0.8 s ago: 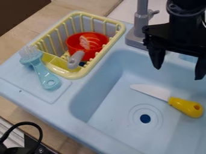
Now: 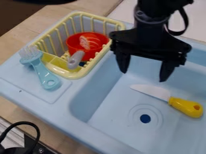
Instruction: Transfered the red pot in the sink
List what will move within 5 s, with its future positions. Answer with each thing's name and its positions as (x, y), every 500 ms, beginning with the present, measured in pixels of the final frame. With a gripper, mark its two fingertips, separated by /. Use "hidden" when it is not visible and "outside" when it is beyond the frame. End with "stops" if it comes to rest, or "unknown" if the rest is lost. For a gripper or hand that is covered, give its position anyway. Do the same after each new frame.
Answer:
red pot with grey handle: (86, 49) (86, 49) (86, 49) (86, 49) (86, 49) (86, 48) (86, 46) (86, 44) (87, 40) (94, 37) (108, 45)
black robot gripper: (124, 73)/(163, 81) (80, 60)/(118, 60) (59, 55)/(95, 52) (55, 61)/(90, 57) (58, 69)/(92, 66) (63, 69)/(94, 66) (71, 67)/(97, 64) (78, 64)/(99, 63) (84, 63)/(103, 62) (88, 63)/(109, 63) (94, 69)/(117, 71)

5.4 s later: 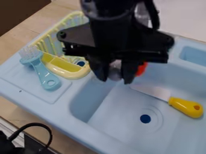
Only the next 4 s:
red pot with grey handle: (121, 59) (125, 98) (134, 101) (143, 103) (152, 105) (153, 107) stops
toy knife with yellow handle: (168, 100) (169, 100) (171, 97) (174, 94) (176, 92) stops
black robot gripper: (103, 81)/(127, 84) (108, 98)/(134, 101) (125, 110)/(152, 109) (141, 121)/(169, 118) (157, 132)/(186, 126) (146, 129)/(187, 123) (134, 116)/(180, 112) (121, 89)/(163, 87) (108, 62)/(147, 63)

